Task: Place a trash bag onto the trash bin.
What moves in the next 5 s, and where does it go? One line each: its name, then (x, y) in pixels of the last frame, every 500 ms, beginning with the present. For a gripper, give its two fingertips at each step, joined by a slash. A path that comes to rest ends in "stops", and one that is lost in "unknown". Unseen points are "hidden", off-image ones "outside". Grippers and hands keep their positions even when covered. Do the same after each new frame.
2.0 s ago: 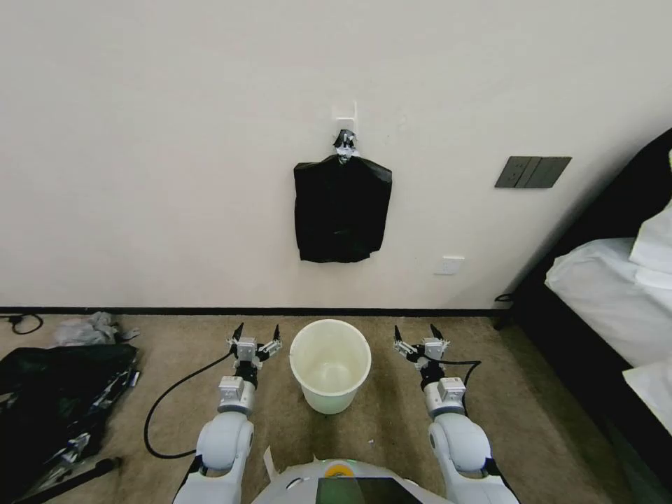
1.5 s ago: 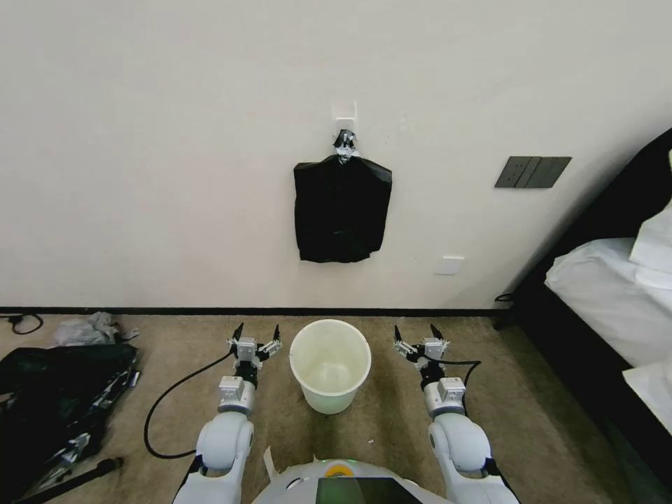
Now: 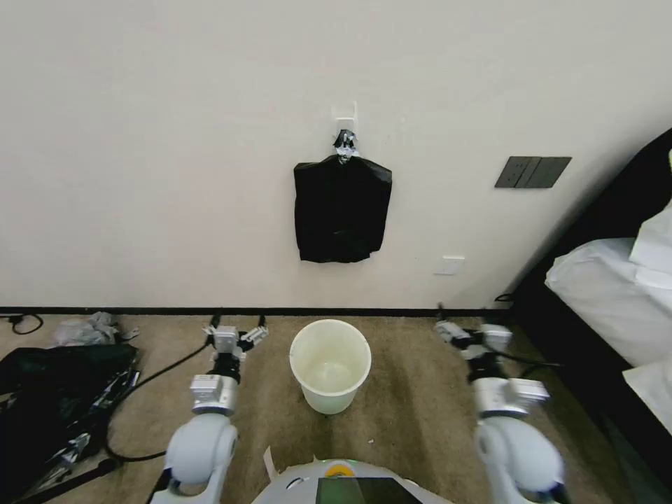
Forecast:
robot's left gripper: (221, 307)/(262, 308) (202, 295)/(251, 297) (202, 300)/(250, 303) (199, 306)/(248, 309) (190, 307)/(242, 310) stops
robot's right gripper: (486, 307)/(444, 302) (489, 297)/(445, 293) (462, 291)/(423, 289) (403, 250)/(388, 232) (360, 203)/(352, 175) (352, 159)/(346, 121) (349, 163)/(342, 128) (345, 154)/(340, 130) (343, 146)/(342, 141) (345, 153)/(345, 153) (343, 199)/(343, 199)

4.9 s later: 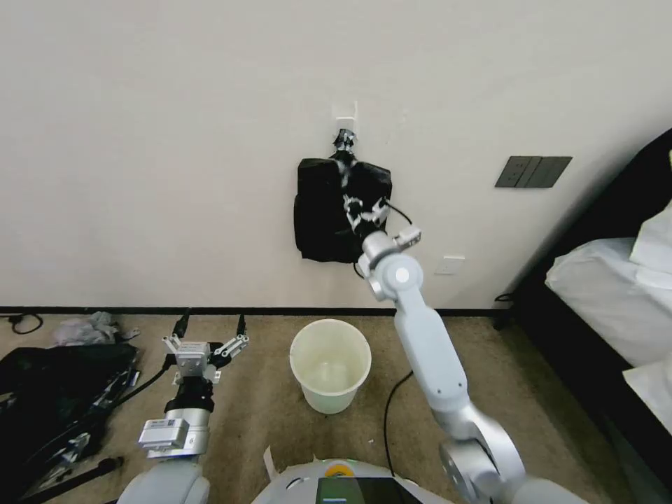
robot's left gripper: (190, 310)/(242, 311) (193, 308)/(245, 309) (194, 306)/(246, 308) (194, 305)/(247, 307) (195, 305)/(248, 307) (197, 304)/(249, 306) (197, 304)/(250, 306) (197, 302)/(250, 304) stops
robot's right gripper: (342, 190)/(342, 190) (346, 196)/(346, 196) (357, 160)/(354, 140) (355, 173)/(349, 138) (351, 161)/(347, 137) (346, 155)/(343, 141) (346, 148)/(346, 148) (345, 167)/(345, 167) (348, 185)/(348, 185) (345, 224)/(345, 224) (344, 252)/(344, 252)

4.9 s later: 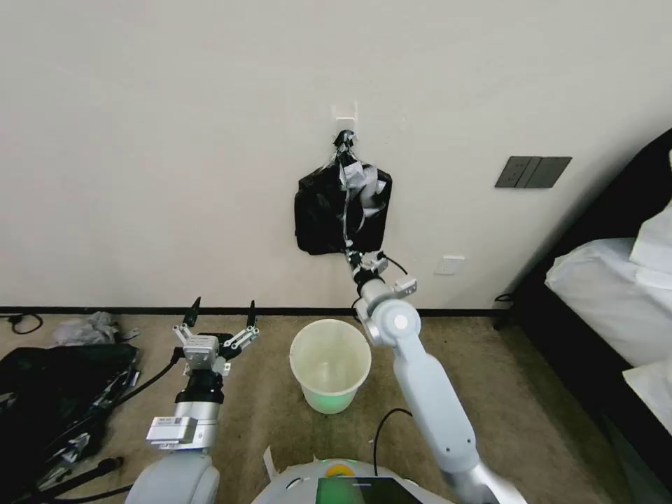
robot's left gripper: (200, 299)/(253, 301) (203, 298)/(255, 301) (204, 298)/(256, 300) (205, 297)/(257, 300) (206, 286)/(256, 292) (253, 221)/(293, 240) (301, 200)/(335, 224) (318, 207)/(344, 235) (292, 204)/(320, 231) (279, 205)/(310, 228) (278, 209)/(310, 231)
robot's right gripper: (344, 247)/(344, 247) (342, 275)/(342, 275) (341, 291)/(341, 291) (342, 295)/(342, 294) (338, 271)/(338, 271) (329, 281)/(329, 280) (325, 281)/(325, 281) (321, 281)/(321, 281) (326, 280)/(326, 280) (331, 279)/(328, 278) (375, 231)/(348, 237)

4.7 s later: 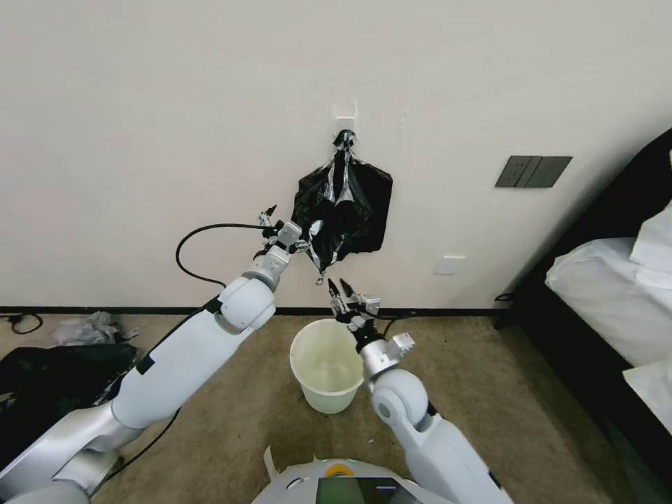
black plastic trash bag: (339, 210) (339, 210) (339, 210) (341, 208) (341, 208) (341, 208) (341, 207) (341, 206) (341, 207) (340, 225) (341, 237)
robot's left gripper: (277, 205)/(309, 227) (278, 211)/(309, 232) (282, 208)/(314, 229) (282, 209)/(314, 229) (279, 215)/(312, 233) (303, 226)/(336, 242) (298, 218)/(330, 233) (299, 215)/(322, 226) (306, 217)/(311, 220) (316, 253)/(316, 253) (322, 245)/(322, 245)
robot's right gripper: (341, 280)/(331, 280) (371, 215)/(337, 225) (365, 223)/(333, 236) (366, 224)/(351, 229) (365, 229)/(365, 229) (363, 227)/(363, 227) (364, 228)/(364, 228) (367, 229)/(367, 229) (368, 229)/(368, 229) (370, 249)/(370, 249) (373, 243)/(373, 243)

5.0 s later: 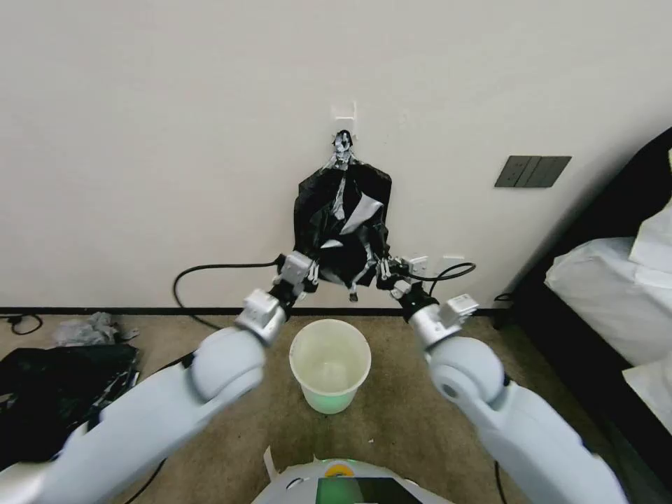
black plastic trash bag: (341, 237) (342, 278) (341, 300) (339, 302) (336, 319) (331, 325) (331, 335) (335, 347) (331, 359) (329, 371) (330, 376)
robot's left gripper: (322, 245)/(322, 245) (306, 286)/(310, 288) (305, 312)/(310, 314) (307, 309)/(312, 311) (317, 325)/(321, 327) (297, 319)/(300, 320) (293, 322)/(296, 324) (303, 344)/(306, 346) (290, 364)/(292, 365) (286, 381)/(289, 382) (286, 390)/(289, 391)
robot's right gripper: (373, 243)/(373, 243) (387, 266)/(386, 266) (377, 303)/(377, 303) (373, 281)/(373, 281) (360, 312)/(360, 312) (356, 307)/(355, 307) (361, 320)/(361, 320) (374, 349)/(374, 349) (369, 370)/(369, 370) (367, 392)/(367, 392) (368, 394)/(368, 394)

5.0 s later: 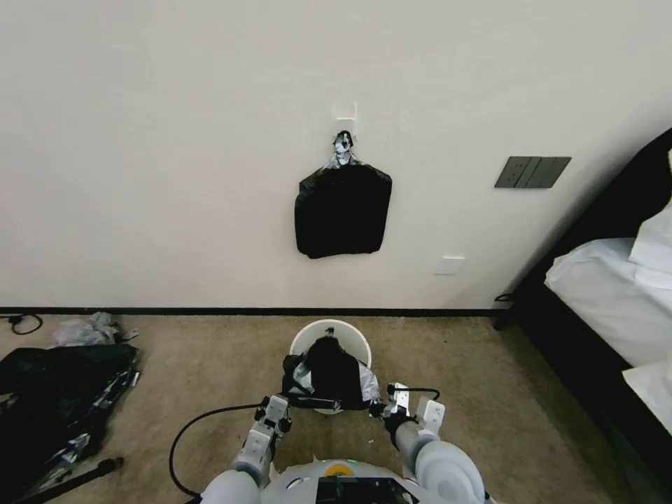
robot's left gripper: (286, 390)/(289, 391) (282, 384)/(284, 385) (279, 379)/(289, 383) (261, 380)/(293, 389) (269, 375)/(306, 390) (283, 373)/(319, 387) (273, 358)/(306, 368) (259, 349)/(294, 358) (279, 383)/(314, 396) (278, 392)/(314, 405) (270, 341)/(306, 356)
robot's right gripper: (368, 394)/(368, 394) (367, 385)/(367, 385) (372, 387)/(365, 385) (387, 393)/(360, 386) (386, 386)/(350, 387) (377, 373)/(341, 373) (397, 370)/(362, 367) (407, 362)/(371, 359) (407, 365)/(370, 363) (414, 346)/(376, 343) (407, 319)/(374, 321)

